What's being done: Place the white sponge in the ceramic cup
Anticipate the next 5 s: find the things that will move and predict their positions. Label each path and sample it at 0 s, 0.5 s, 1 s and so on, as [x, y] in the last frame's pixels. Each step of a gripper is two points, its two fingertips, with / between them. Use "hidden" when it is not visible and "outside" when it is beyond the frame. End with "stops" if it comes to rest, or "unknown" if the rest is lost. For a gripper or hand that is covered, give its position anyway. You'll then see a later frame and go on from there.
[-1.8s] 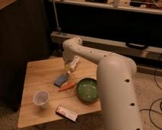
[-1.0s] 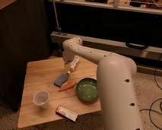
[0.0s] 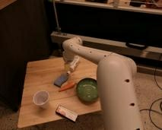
blue-gray sponge: [61, 80] [61, 80] [61, 80] [61, 80] [61, 80] [61, 80] [61, 80] [61, 80] [60, 80] [59, 80] [57, 79]
robot's right gripper: [65, 71]/[63, 59] [65, 72]/[59, 60] [64, 71]/[56, 59] [60, 74]/[49, 64] [62, 78]/[51, 69] [61, 82]/[50, 74] [63, 83]/[51, 76] [62, 84]/[50, 77] [58, 83]/[52, 80] [55, 83]/[52, 82] [55, 83]/[53, 81]

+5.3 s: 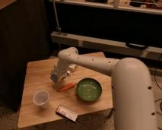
blue-gray sponge: [57, 77] [53, 72] [42, 82] [40, 83] [42, 80] [38, 86] [37, 89] [36, 93] [35, 96] [36, 96] [36, 96]
robot's right gripper: [55, 78]/[53, 76] [52, 73]/[50, 70] [41, 83]/[40, 80] [41, 82]/[39, 79] [41, 82]/[40, 78] [38, 87]/[36, 84] [36, 90]/[34, 87] [34, 94]/[32, 91] [34, 97]/[32, 93] [38, 102]/[29, 89] [40, 103]/[26, 88]

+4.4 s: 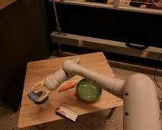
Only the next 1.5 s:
robot's right gripper: [37, 101]/[30, 90] [40, 103]/[26, 88] stops

